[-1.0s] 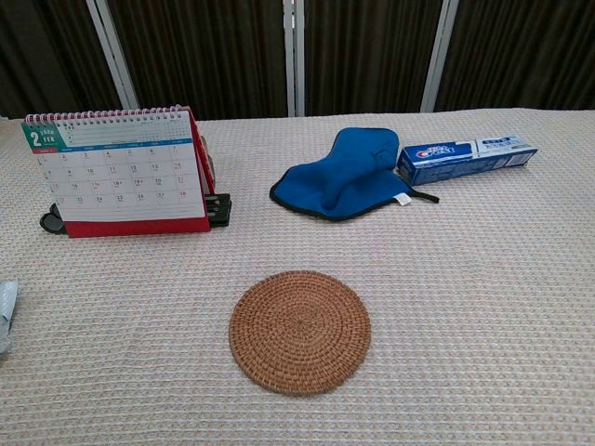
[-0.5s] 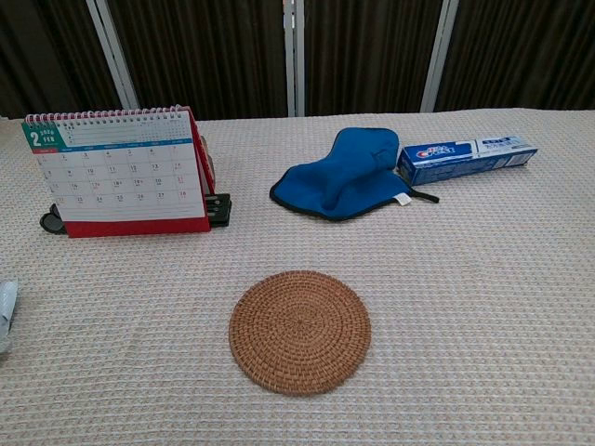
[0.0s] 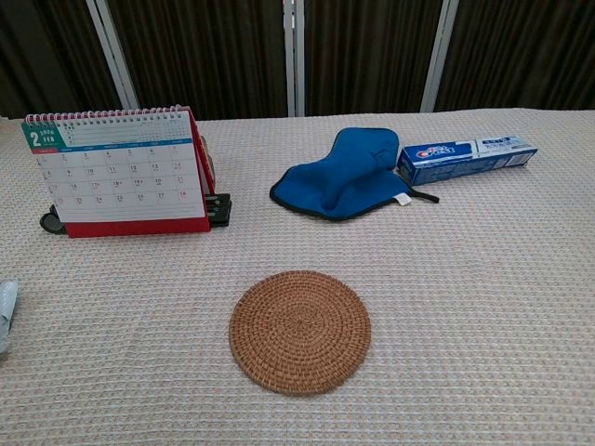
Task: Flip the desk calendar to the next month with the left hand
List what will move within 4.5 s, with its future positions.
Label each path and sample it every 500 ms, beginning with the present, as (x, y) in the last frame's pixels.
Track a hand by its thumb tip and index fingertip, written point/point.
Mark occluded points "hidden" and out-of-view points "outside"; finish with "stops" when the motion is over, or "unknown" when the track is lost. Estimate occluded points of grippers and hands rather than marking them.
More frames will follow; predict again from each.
red desk calendar: (120, 173) (120, 173) (120, 173) (120, 172) (127, 170) (136, 168) stops
black plastic stand: (137, 215) (137, 215) (137, 215) (137, 215) (142, 214) (150, 213) stops
left robot hand: outside outside (31, 197)/(8, 238) (54, 197)/(37, 237) (85, 185)/(73, 217) (101, 134)/(88, 179) (79, 39)/(85, 103) (92, 62)/(81, 84) (68, 51)/(61, 84) (43, 42)/(28, 122)

